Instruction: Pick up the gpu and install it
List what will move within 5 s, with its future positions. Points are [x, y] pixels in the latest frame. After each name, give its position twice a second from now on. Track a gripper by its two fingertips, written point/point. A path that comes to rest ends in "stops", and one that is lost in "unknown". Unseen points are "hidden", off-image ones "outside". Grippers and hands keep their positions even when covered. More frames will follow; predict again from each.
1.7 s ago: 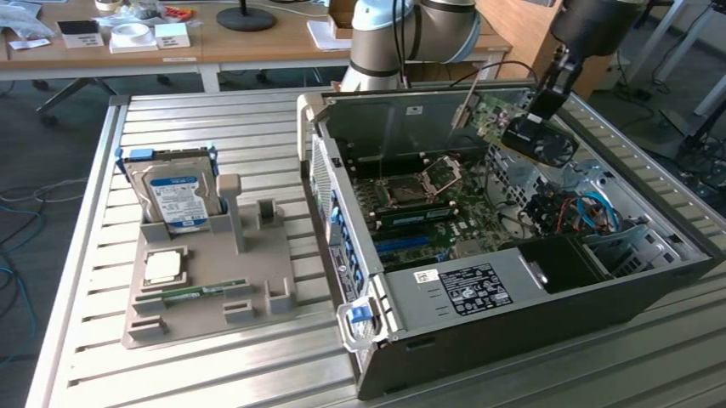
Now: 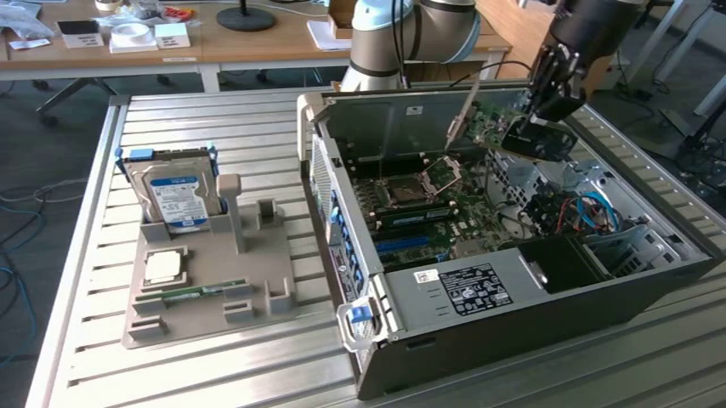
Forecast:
graphics card: [512, 129] [510, 130] [510, 131] [509, 131] [510, 132] [510, 133] [511, 135] [511, 137] [509, 138] [503, 140] [491, 142]
gripper: [525, 124]/[527, 131] [525, 125]/[527, 132] [524, 125]/[528, 133] [523, 126]/[528, 134] [523, 126]/[529, 134] [523, 127]/[529, 134] [525, 127]/[531, 135] [524, 128]/[531, 136] [522, 130]/[528, 137] [517, 130]/[524, 138] [504, 132]/[510, 140]

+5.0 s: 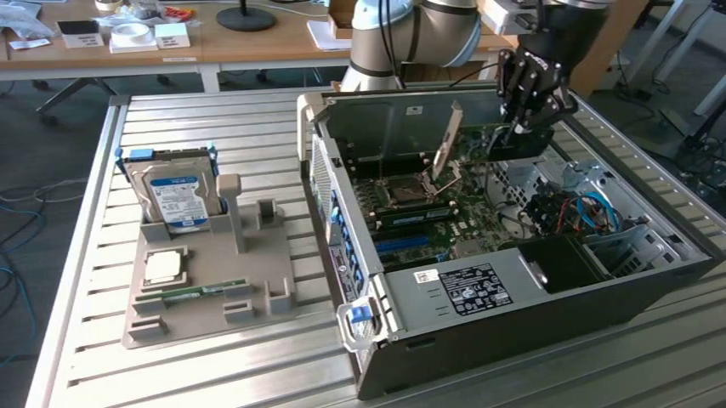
graphics card: [491, 142] [488, 142] [485, 142] [485, 142] [482, 143] [478, 146] [474, 148] stops
gripper: [504, 132]/[510, 140] [499, 133]/[505, 141] [498, 133]/[505, 141] [498, 132]/[504, 140] [496, 134]/[502, 142] [490, 135]/[496, 144] [486, 138]/[491, 146] stops

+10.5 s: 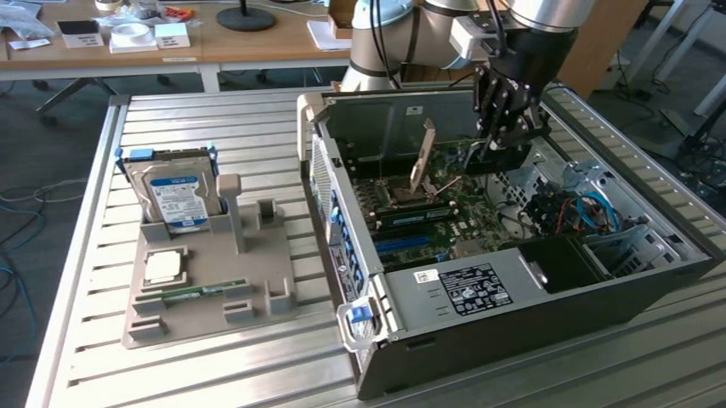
graphics card: [468, 158] [467, 159] [465, 160] [464, 162] [461, 165] [458, 169] [454, 173] [451, 177] [448, 181] [445, 185] [441, 189]
gripper: [481, 147]/[486, 156] [479, 149]/[484, 157] [476, 150]/[482, 158] [475, 151]/[481, 160] [473, 155]/[479, 164] [468, 160]/[474, 168] [464, 163]/[469, 172] [463, 167]/[469, 176] [460, 171]/[465, 180] [455, 175]/[460, 184] [451, 178]/[457, 187]

